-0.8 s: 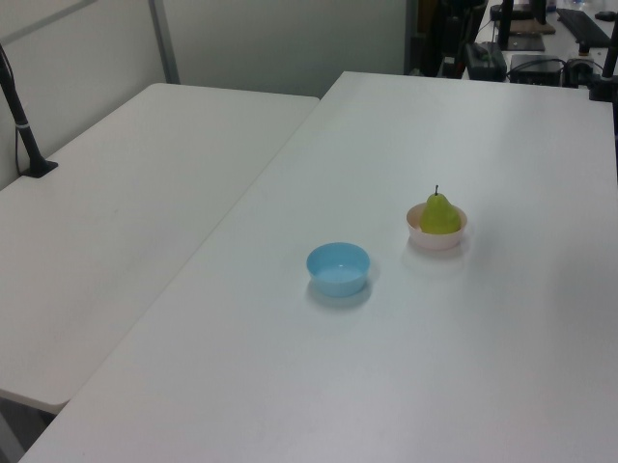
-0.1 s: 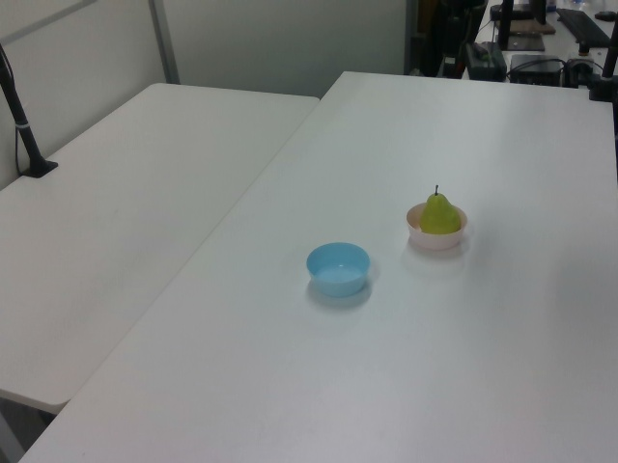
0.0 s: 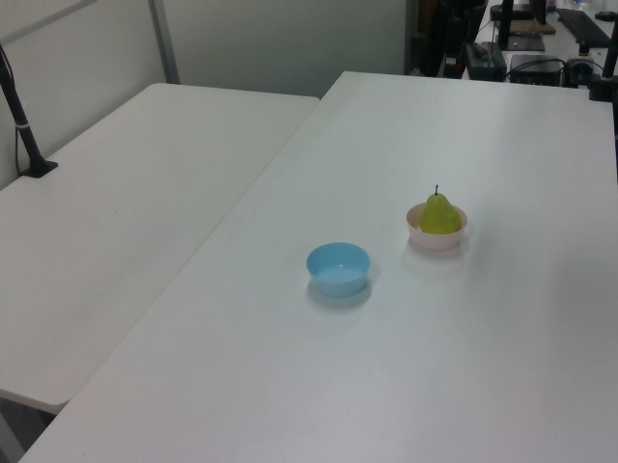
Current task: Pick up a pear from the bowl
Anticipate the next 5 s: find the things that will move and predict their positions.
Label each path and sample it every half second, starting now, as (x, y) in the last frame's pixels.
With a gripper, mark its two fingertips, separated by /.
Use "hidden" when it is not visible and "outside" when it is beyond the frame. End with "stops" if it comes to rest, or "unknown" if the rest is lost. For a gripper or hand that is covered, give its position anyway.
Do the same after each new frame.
green pear: (439, 216) (439, 216) (439, 216) (439, 216) (439, 216) (439, 196) (445, 138) (450, 88) (441, 82) (429, 105) (423, 132)
gripper: (454, 62)/(449, 76) (443, 93)/(455, 110) (434, 158)/(444, 180) (437, 189)/(447, 211) (435, 210)/(440, 223) (435, 200)/(439, 214) (436, 129)/(439, 141) (450, 81)/(450, 92) (444, 69)/(443, 79) (429, 98)/(424, 108) (426, 131)/(422, 141)

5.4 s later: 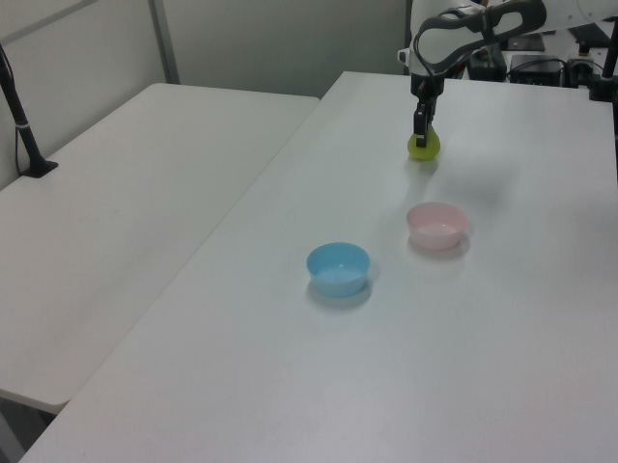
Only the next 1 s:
gripper: (427, 136)/(422, 146) (427, 106)/(419, 123) (436, 58)/(425, 75)

